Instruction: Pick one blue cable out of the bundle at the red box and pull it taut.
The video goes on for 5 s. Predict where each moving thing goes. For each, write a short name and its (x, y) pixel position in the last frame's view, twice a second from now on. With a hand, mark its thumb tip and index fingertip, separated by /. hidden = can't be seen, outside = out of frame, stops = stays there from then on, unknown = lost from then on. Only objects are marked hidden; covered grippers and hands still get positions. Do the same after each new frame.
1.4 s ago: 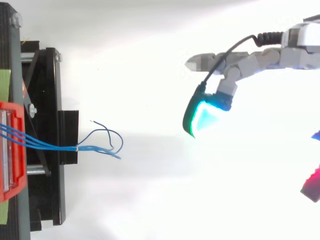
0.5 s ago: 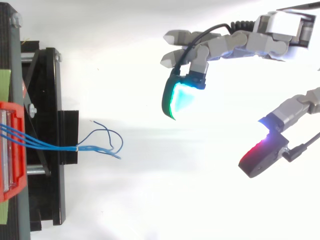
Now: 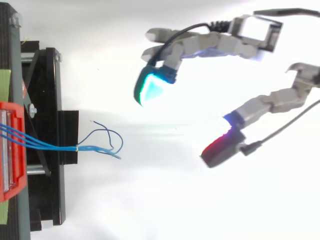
robot hand: (197, 149)/(150, 109) (172, 147)/(130, 108) (146, 146)/(110, 108) (134, 147)/(100, 109) (129, 150)/(97, 111) (117, 154)/(88, 121) (105, 158)/(78, 131) (98, 162)/(73, 138) (97, 166)/(73, 141) (97, 170)/(74, 145) (91, 175)/(71, 151)

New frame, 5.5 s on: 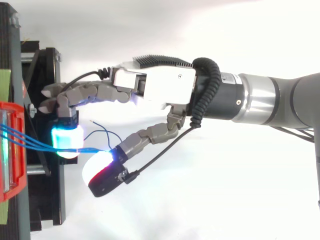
blue cable: (71, 149) (71, 149) (71, 151) (70, 153) (69, 155) (69, 166) (76, 163) (83, 160) (88, 158) stops
blue cable: (68, 151) (68, 151) (68, 151) (67, 154) (66, 156) (66, 168) (73, 165) (80, 162) (85, 159) stops
blue cable: (69, 151) (69, 151) (69, 152) (67, 155) (67, 158) (66, 170) (73, 167) (80, 164) (85, 161) stops
robot hand: (86, 181)/(69, 157) (77, 176)/(64, 160) (70, 174)/(59, 161) (70, 172)/(58, 165) (70, 173)/(58, 168) (75, 187)/(61, 181) (80, 186)/(70, 179) (85, 185)/(78, 176) (90, 185)/(85, 175) (99, 193)/(85, 175) (94, 189)/(84, 175)

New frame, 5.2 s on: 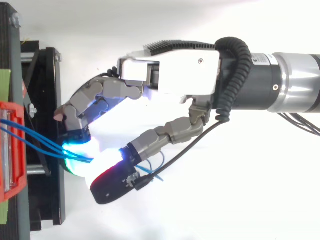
blue cable: (87, 158) (85, 158) (82, 158) (85, 159) (84, 158) (81, 157) (81, 156) (81, 156) (81, 155) (81, 157) (82, 160)
blue cable: (85, 160) (82, 160) (80, 161) (82, 161) (81, 161) (79, 162) (78, 162) (78, 163) (78, 163) (78, 164) (79, 167)
blue cable: (85, 161) (82, 162) (80, 164) (82, 164) (81, 165) (79, 168) (78, 169) (78, 169) (78, 169) (78, 171) (79, 173)
robot hand: (87, 183)/(83, 175) (95, 188)/(83, 175) (103, 193)/(83, 175) (92, 188)/(83, 176) (90, 188)/(83, 176) (99, 194)/(83, 177) (105, 196)/(83, 178) (102, 196)/(84, 178) (100, 195)/(84, 178) (96, 193)/(84, 178) (91, 190)/(82, 178)

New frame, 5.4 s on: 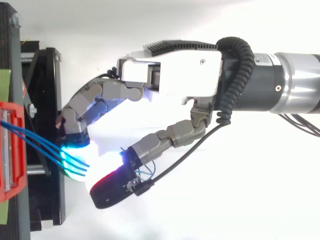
blue cable: (83, 163) (82, 162) (79, 164) (78, 169) (80, 168) (80, 167) (81, 167) (82, 167) (81, 165) stops
blue cable: (80, 169) (79, 168) (75, 170) (74, 175) (76, 174) (75, 174) (75, 177) stops
blue cable: (80, 175) (79, 175) (75, 179) (74, 184) (76, 184) (75, 184) (75, 185) (76, 185) (74, 182) (74, 183) (75, 180)
robot hand: (87, 187)/(81, 179) (90, 190)/(82, 179) (95, 196)/(81, 181) (100, 207)/(76, 183) (93, 200)/(81, 183) (95, 200)/(83, 184) (93, 201)/(83, 185) (91, 201)/(84, 185) (90, 198)/(83, 182) (90, 198)/(84, 184) (92, 195)/(86, 182)

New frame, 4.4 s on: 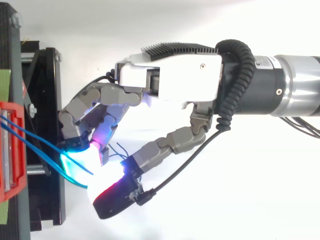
blue cable: (81, 166) (81, 166) (84, 155) (87, 142) (92, 131) (97, 122) (101, 113) (100, 109) (101, 106) stops
blue cable: (74, 181) (74, 181) (76, 169) (66, 161) (59, 158) (58, 160) (58, 164) stops
blue cable: (74, 183) (74, 182) (77, 171) (68, 168) (64, 165) (65, 165) (64, 170) stops
robot hand: (90, 197)/(83, 184) (90, 198)/(84, 184) (101, 185)/(95, 172) (112, 171)/(107, 158) (126, 158)/(123, 147) (147, 152)/(144, 141) (169, 150)/(165, 138) (169, 144)/(166, 132) (170, 140)/(168, 128) stops

